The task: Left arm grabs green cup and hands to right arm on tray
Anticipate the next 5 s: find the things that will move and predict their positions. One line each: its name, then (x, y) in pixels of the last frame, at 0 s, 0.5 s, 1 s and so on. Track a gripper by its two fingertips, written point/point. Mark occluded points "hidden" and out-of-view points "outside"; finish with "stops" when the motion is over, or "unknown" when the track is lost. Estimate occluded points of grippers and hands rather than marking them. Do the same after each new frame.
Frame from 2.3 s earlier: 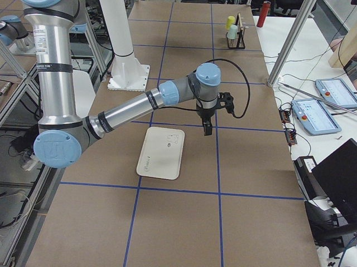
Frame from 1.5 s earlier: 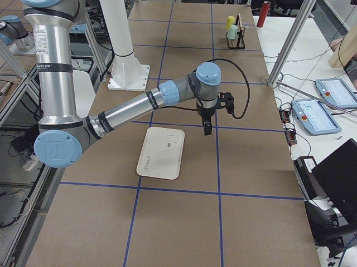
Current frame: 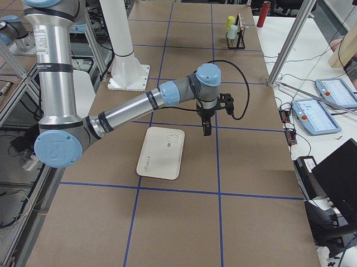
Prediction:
pale green cup: (232, 32) (232, 32) (232, 32) (232, 32) (232, 32) (232, 32) (232, 32) (232, 32) (232, 32) (233, 30) (234, 21)
robot's left gripper: outside/(204, 1) (213, 6)/(214, 10) (219, 14)/(220, 19) (226, 20)/(225, 25) (229, 23)/(229, 29) (231, 25)/(231, 31) (232, 26)/(232, 32) (232, 27)/(232, 33) (232, 28)/(232, 34) (233, 26)/(233, 31) (232, 16)/(232, 20)

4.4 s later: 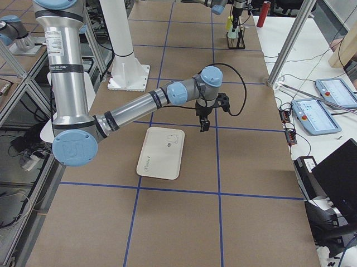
pale green cup: (233, 32) (235, 22) (229, 25) (222, 31) (216, 35) (208, 38) (200, 34) (191, 29) (190, 28) (188, 28) (183, 29)
robot's left gripper: (232, 28)/(232, 33) (234, 18)/(234, 22) (225, 10)/(225, 15) (219, 20)/(221, 24) (214, 35)/(217, 36) (206, 38)/(211, 36) (194, 34)/(200, 29) (187, 27)/(194, 22) (186, 29)/(193, 23) (184, 27)/(191, 20) (178, 28)/(185, 22)
robot's right gripper: (198, 116)/(202, 131) (198, 115)/(202, 130) (199, 114)/(204, 128) (203, 110)/(207, 124) (204, 89)/(205, 103) (204, 64)/(201, 79) (198, 47)/(194, 61) (189, 38)/(184, 50) (187, 34)/(182, 45) (185, 33)/(180, 44) (184, 33)/(179, 43)

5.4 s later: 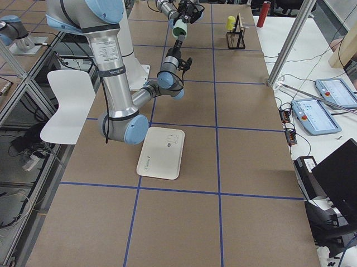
pale green cup: (180, 29) (180, 30) (181, 31) (187, 41) (195, 54) hidden hidden hidden hidden (170, 138) (163, 145)
robot's left gripper: (177, 29)/(184, 23) (177, 30)/(184, 23) (177, 29)/(187, 19) (188, 23)/(198, 12) (202, 21)/(209, 13) (215, 14)/(221, 9) (225, 13)/(229, 11) (225, 9)/(226, 11) (219, 7)/(220, 11) (215, 4)/(216, 9) (215, 3)/(215, 7)
robot's right gripper: (183, 33)/(178, 42) (181, 34)/(179, 40) (180, 37)/(180, 37) (182, 39)/(182, 39) (193, 58)/(193, 58) (202, 77)/(202, 78) (208, 100)/(208, 100) (206, 116)/(206, 116) (183, 127)/(183, 127) (170, 143)/(170, 144) (164, 149)/(164, 149)

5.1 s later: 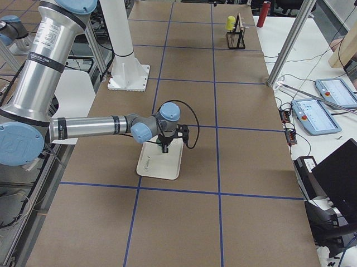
robot's left gripper: (214, 3)/(215, 7) (214, 2)/(215, 7) (213, 2)/(214, 6) (206, 1)/(204, 6) (201, 0)/(199, 5) stops
robot's right gripper: (164, 149)/(164, 150) (162, 150)/(162, 151) (165, 139)/(166, 152) (181, 138)/(180, 154) (194, 135)/(193, 152) (200, 134)/(200, 150) (202, 135)/(202, 152) (201, 136)/(201, 153) (200, 139)/(199, 155) (198, 140)/(198, 156) (196, 144)/(196, 160)

